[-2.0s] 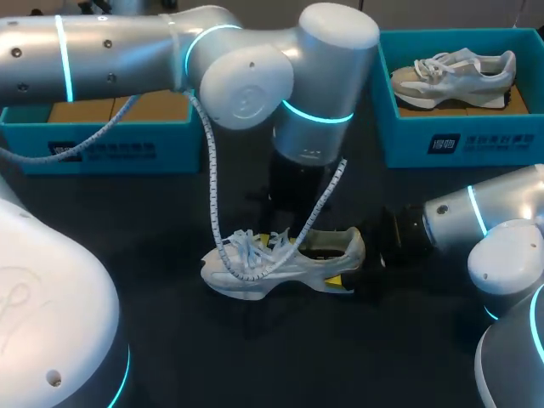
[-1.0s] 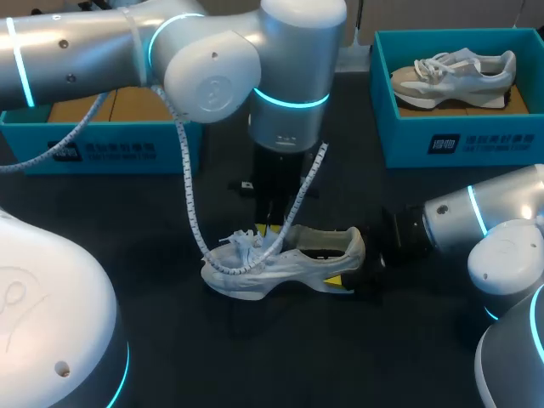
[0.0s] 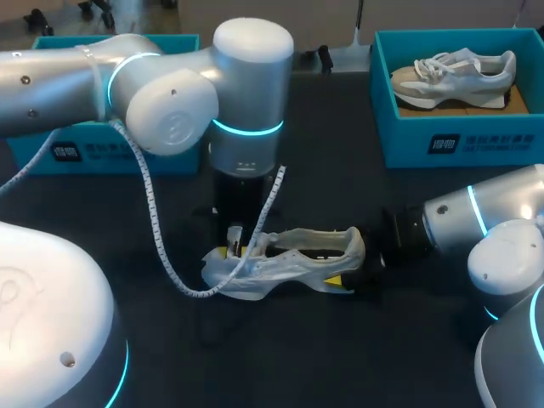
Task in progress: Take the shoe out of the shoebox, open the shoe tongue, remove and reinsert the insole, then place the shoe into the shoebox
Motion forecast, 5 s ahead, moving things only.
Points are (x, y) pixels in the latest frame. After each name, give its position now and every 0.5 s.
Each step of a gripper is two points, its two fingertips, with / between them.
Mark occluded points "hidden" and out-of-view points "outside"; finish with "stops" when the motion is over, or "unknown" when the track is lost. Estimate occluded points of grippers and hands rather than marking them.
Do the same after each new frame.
robot's left gripper: (226, 255)/(238, 255) (209, 264)/(232, 263) (196, 270)/(224, 267) (196, 257)/(243, 253) (202, 233)/(251, 238) (220, 193)/(266, 209) (261, 172)/(294, 202) (293, 179)/(302, 214) (308, 206)/(307, 211) (310, 208)/(310, 209) (306, 215)/(306, 216)

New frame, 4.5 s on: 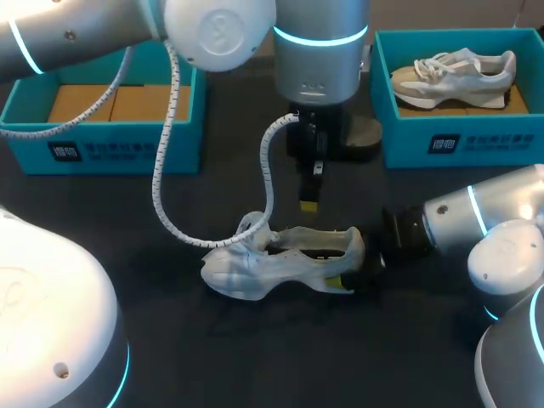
robot's left gripper: (310, 208)/(310, 209) (306, 215)/(306, 216) (305, 234)/(305, 235) (310, 249)/(310, 249) (314, 254)/(314, 254) (305, 265)/(305, 265) (304, 264)/(302, 274) (306, 267)/(303, 277) (305, 267)/(305, 269) (298, 259)/(298, 260) (292, 243)/(291, 244)

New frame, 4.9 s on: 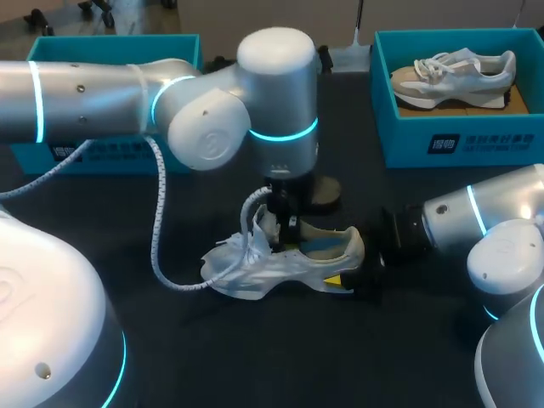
blue insole: (286, 256) (289, 249) (294, 242) (300, 243) (302, 243) (302, 243) (303, 242) (307, 236) (312, 231) (334, 196) (360, 155)
robot's left gripper: (293, 247)/(293, 248) (293, 233)/(293, 234) (298, 221)/(298, 222) (312, 225)/(311, 227) (317, 218)/(313, 233) (326, 222)/(321, 241) (321, 224)/(319, 243) (326, 230)/(325, 241) (334, 224)/(334, 226) (354, 183)/(354, 185) (380, 135)/(380, 137)

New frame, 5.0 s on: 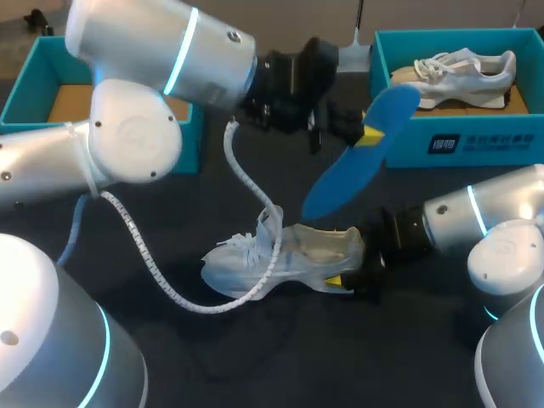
blue insole: (360, 155) (364, 133) (367, 124) (370, 110) (372, 104) (362, 105) (349, 114) (339, 128) (341, 138) stops
robot's left gripper: (380, 135)/(380, 137) (381, 110)/(380, 112) (382, 110)/(382, 111) (384, 74)/(384, 75) (380, 63)/(381, 63) (376, 62)/(376, 61) (353, 55)/(353, 53) (347, 71)/(347, 69) (355, 85)/(355, 83) stops

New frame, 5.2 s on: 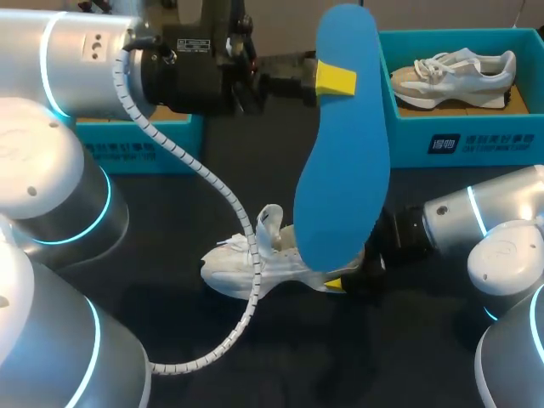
robot's right gripper: (326, 286)/(324, 248) (329, 284)/(328, 247) (340, 284)/(342, 248) (346, 269)/(351, 231) (348, 262)/(354, 223) (349, 257)/(355, 217) (346, 257)/(352, 217) (343, 257)/(349, 217) (342, 257)/(348, 217) (340, 251)/(347, 212) (318, 245)/(321, 207)

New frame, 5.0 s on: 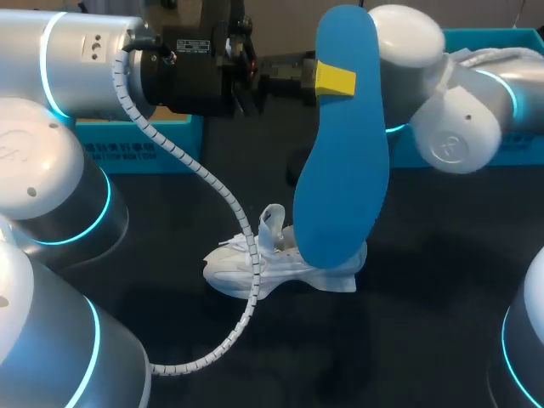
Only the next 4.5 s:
white sneaker: (286, 261) (286, 261) (286, 261) (291, 253) (297, 244) (299, 239) (297, 236) (299, 233) (304, 234) (307, 242)
robot's right gripper: (318, 245)/(321, 207) (307, 248)/(307, 229) (308, 246)/(308, 239) (317, 242)/(317, 241) (324, 241)/(325, 240) (319, 239)/(320, 238) (318, 237)/(320, 237) (318, 234)/(319, 234) (323, 240)/(324, 240) (324, 254)/(325, 254)

